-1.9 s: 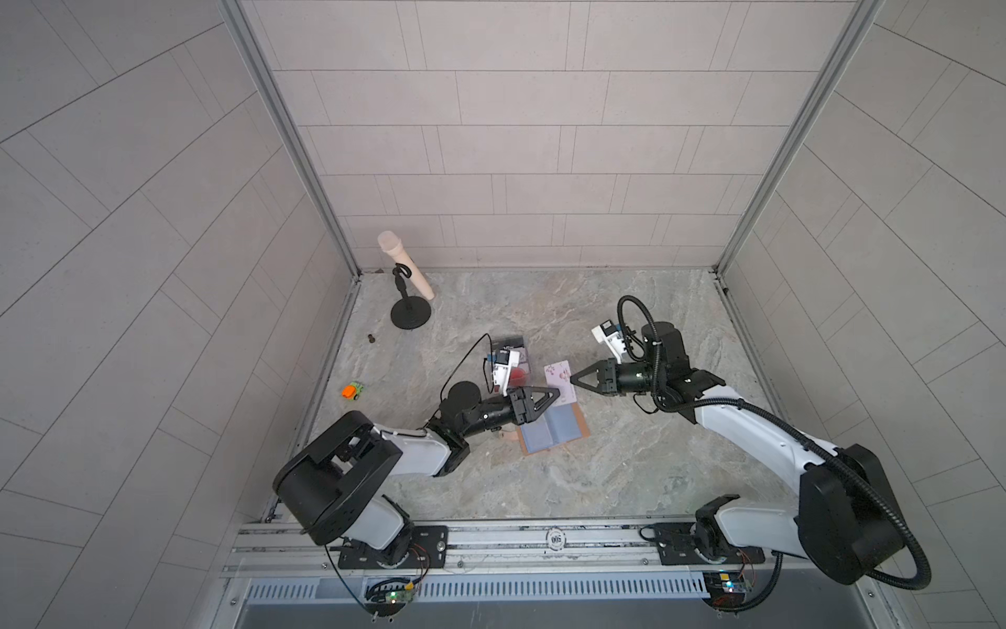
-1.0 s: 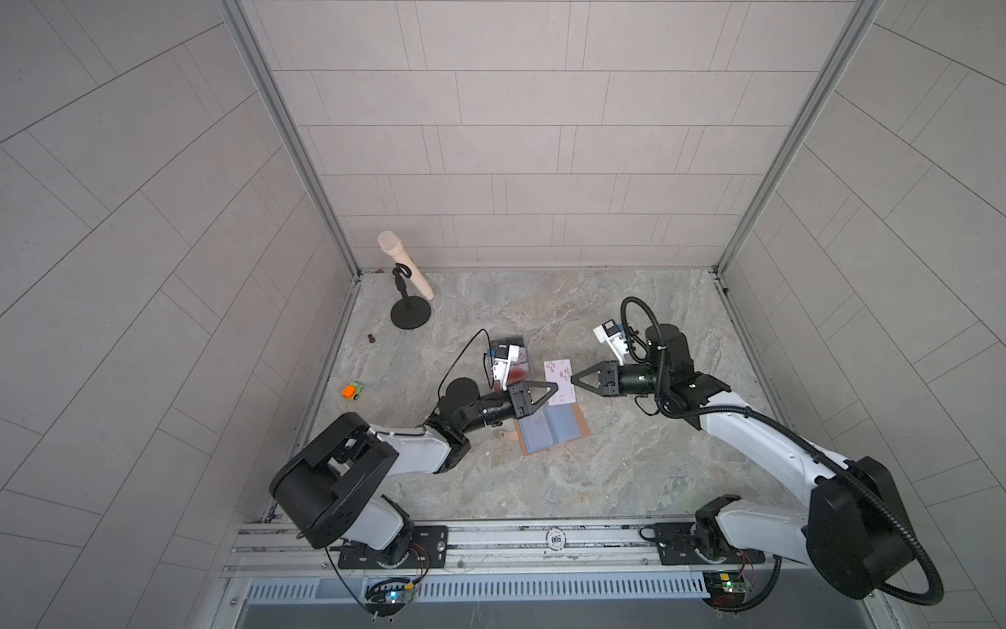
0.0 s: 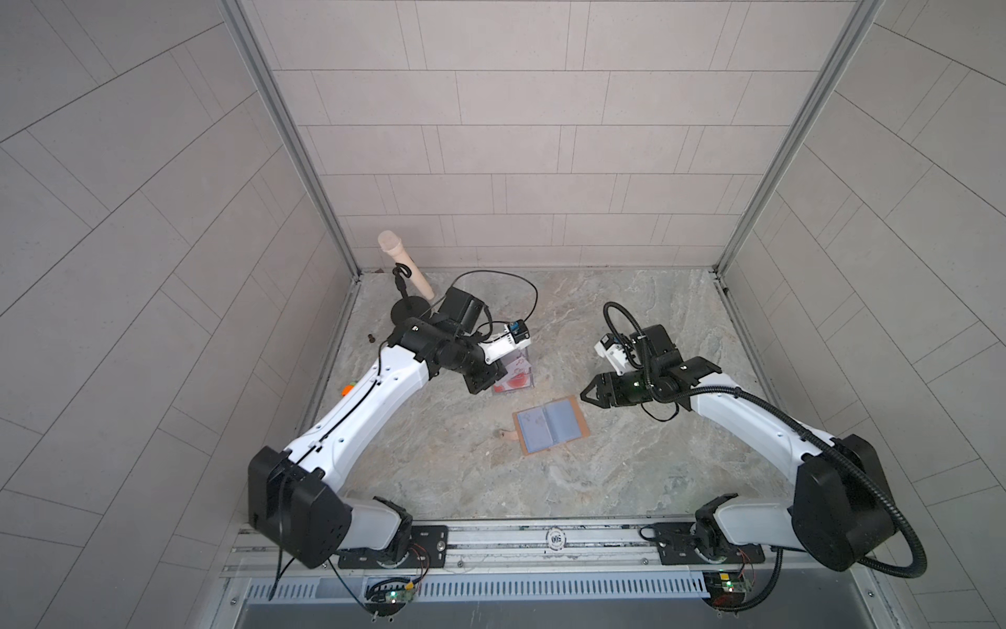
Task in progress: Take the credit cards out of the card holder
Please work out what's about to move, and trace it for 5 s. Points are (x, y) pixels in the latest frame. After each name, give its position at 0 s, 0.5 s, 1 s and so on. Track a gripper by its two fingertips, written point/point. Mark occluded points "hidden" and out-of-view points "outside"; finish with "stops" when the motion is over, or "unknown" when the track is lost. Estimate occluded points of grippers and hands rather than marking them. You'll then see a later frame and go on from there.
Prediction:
left gripper: (505, 370)/(508, 371) (502, 361)/(504, 362) (504, 356)/(506, 358) (507, 355)/(509, 357) (509, 354)/(510, 357) (512, 344)/(516, 354) (503, 344)/(509, 352) (520, 406)/(527, 412) (509, 426)/(511, 442) (504, 436)/(504, 455) (504, 438)/(504, 455)
right gripper: (580, 395)/(583, 399) (583, 398)/(587, 404) (585, 399)/(588, 406) (585, 399)/(588, 406) (585, 399)/(588, 406) (583, 404)/(586, 410) (574, 406)/(578, 414) (567, 404)/(574, 414) (552, 411)/(558, 420) (536, 418)/(543, 429) (525, 423)/(533, 435)

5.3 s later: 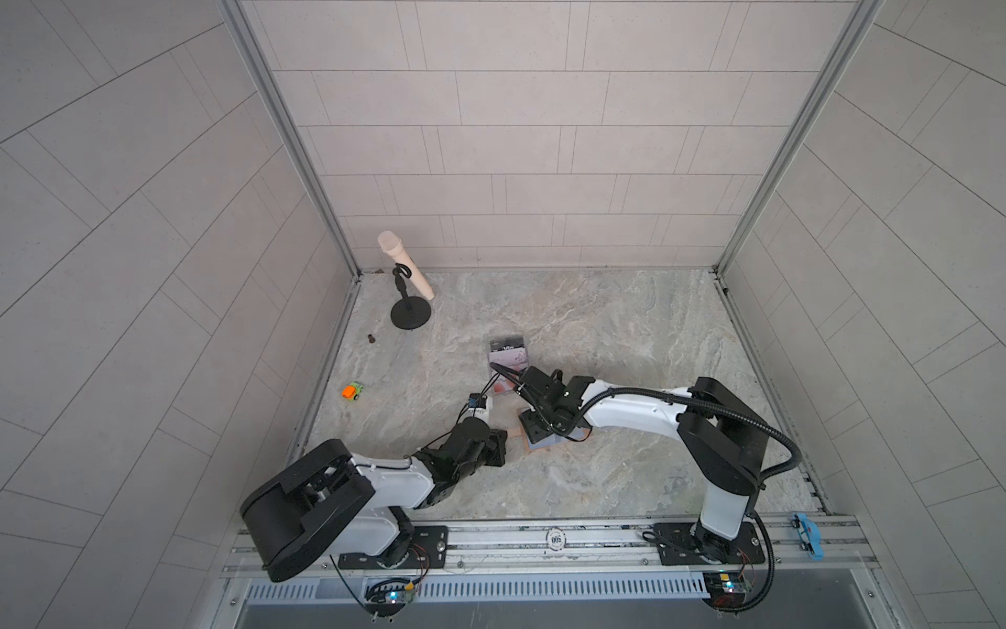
right gripper: (522, 423)/(530, 436) (523, 423)/(531, 436) (520, 423)/(529, 437) (517, 423)/(527, 439) (519, 424)/(530, 440) (529, 423)/(539, 439) (543, 419)/(553, 435) (551, 419)/(562, 436) (540, 423)/(551, 442) (522, 422)/(533, 442) (520, 420)/(531, 441)

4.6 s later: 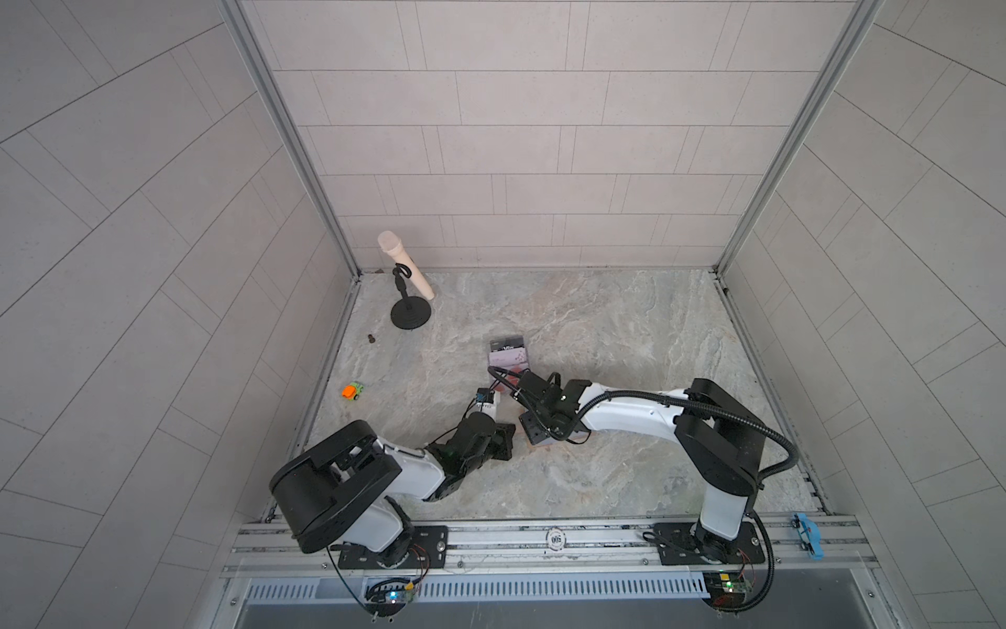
right gripper: (520, 421)/(531, 442) (520, 420)/(531, 440) (522, 421)/(533, 440) (530, 420)/(539, 437) (538, 418)/(548, 435) (548, 416)/(558, 433) (556, 414)/(565, 431) (555, 412)/(564, 428) (542, 418)/(549, 429) (539, 417)/(545, 425) (541, 414)/(547, 420)

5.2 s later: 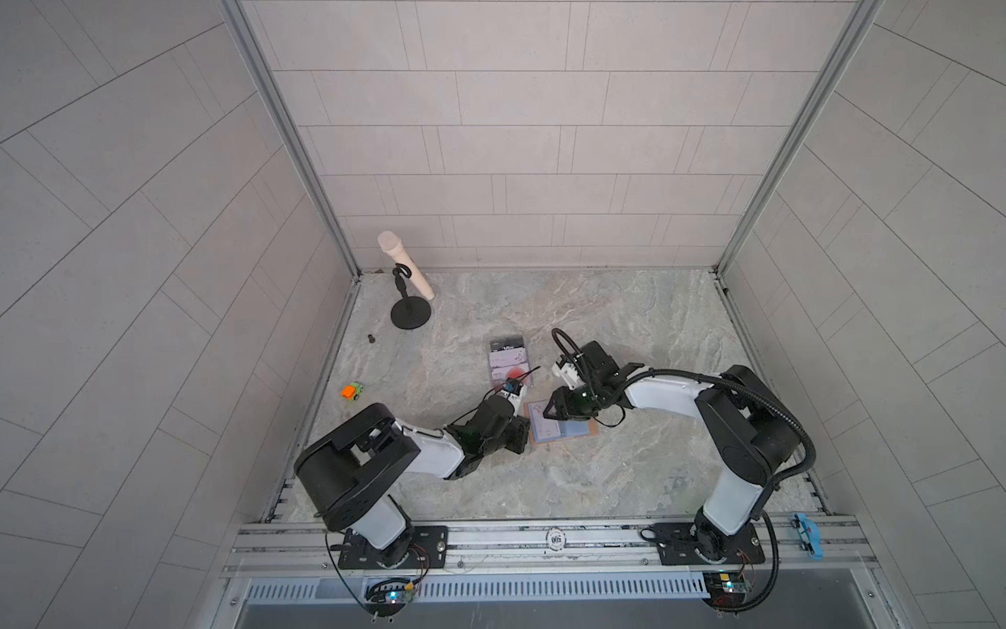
pink floral credit card: (545, 420) (547, 420) (547, 420) (547, 420) (547, 420) (547, 421) (547, 421) (549, 418) (552, 415) (560, 411) (573, 404)
right gripper: (542, 414)/(547, 418) (545, 412)/(549, 415) (545, 412)/(549, 415) (542, 414)/(545, 417) (541, 414)/(544, 417) (539, 415)/(542, 418) (539, 415)/(542, 417) (542, 410)/(544, 412) (548, 408)/(550, 410) (559, 405)/(560, 407) (573, 398)/(575, 399)

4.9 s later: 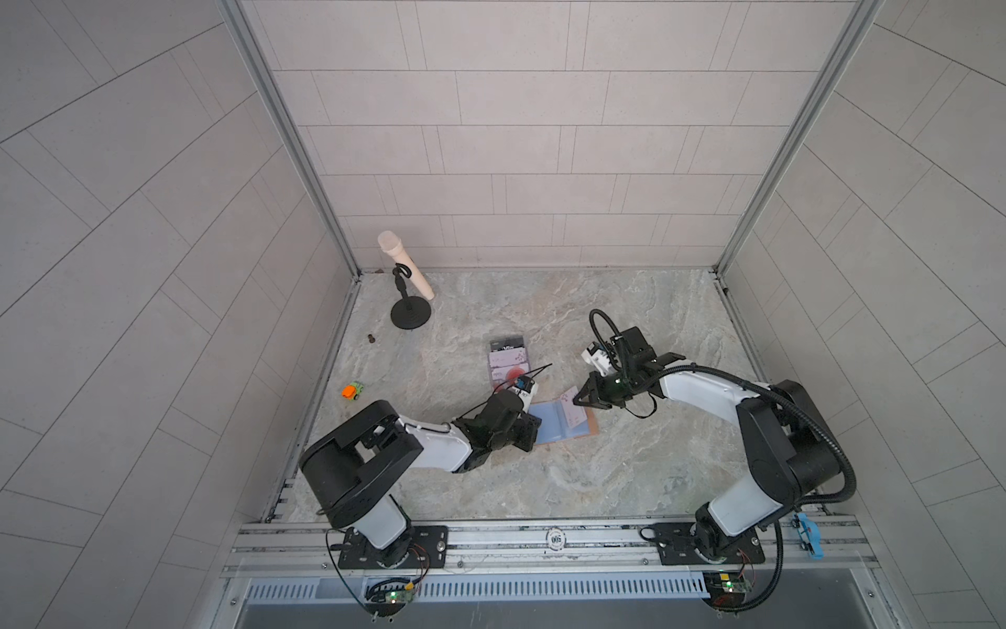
pink floral credit card: (572, 407) (578, 390) (572, 370) (567, 366) (562, 362) (561, 362) (536, 344) (512, 360) stops
left gripper: (541, 420)/(534, 442) (552, 410)/(550, 420) (560, 396)/(564, 396) (558, 388)/(563, 386) (557, 379)/(561, 376) (558, 376)/(560, 374) (531, 355)/(533, 354) (500, 370)/(503, 371) (497, 361)/(499, 362) (499, 356)/(501, 358) (503, 355)/(504, 357)
right gripper: (572, 401)/(574, 403) (577, 384)/(578, 387) (574, 365)/(575, 366) (569, 361)/(571, 363) (565, 358)/(567, 359) (563, 357)/(566, 360) (566, 371)/(569, 376) (578, 382)/(582, 388) (587, 381)/(592, 388) stops

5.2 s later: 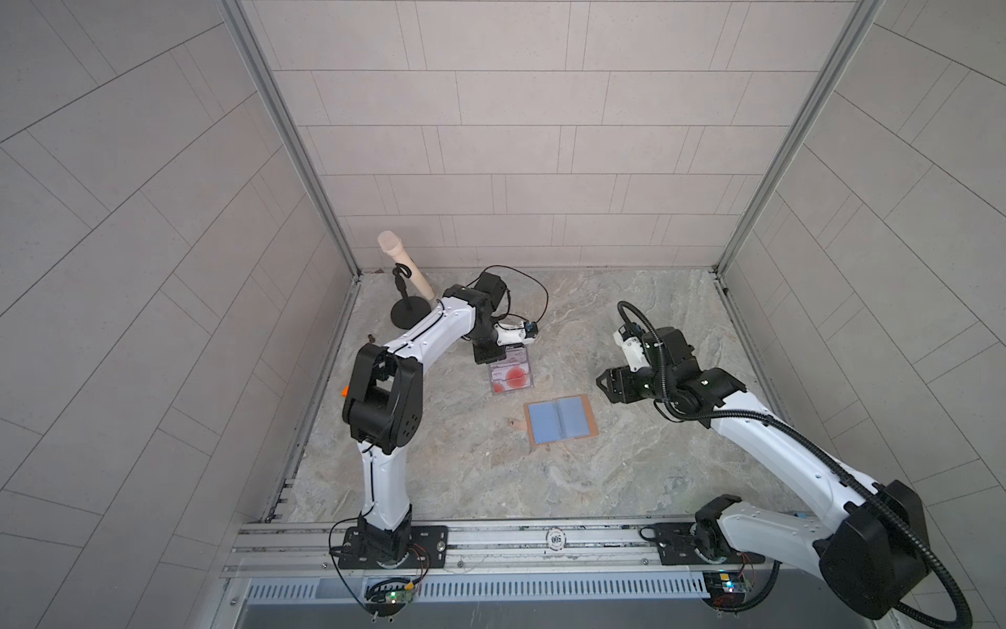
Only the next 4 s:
left gripper: (505, 355)/(506, 357) (507, 348)/(509, 354) (509, 341)/(512, 351) (474, 364)/(481, 371) (455, 366)/(463, 373) (445, 354)/(453, 363) (440, 348)/(448, 358) stops
right gripper: (596, 379)/(600, 388) (599, 377)/(604, 387) (602, 376)/(607, 385) (628, 363)/(631, 376) (640, 360)/(642, 373) stops

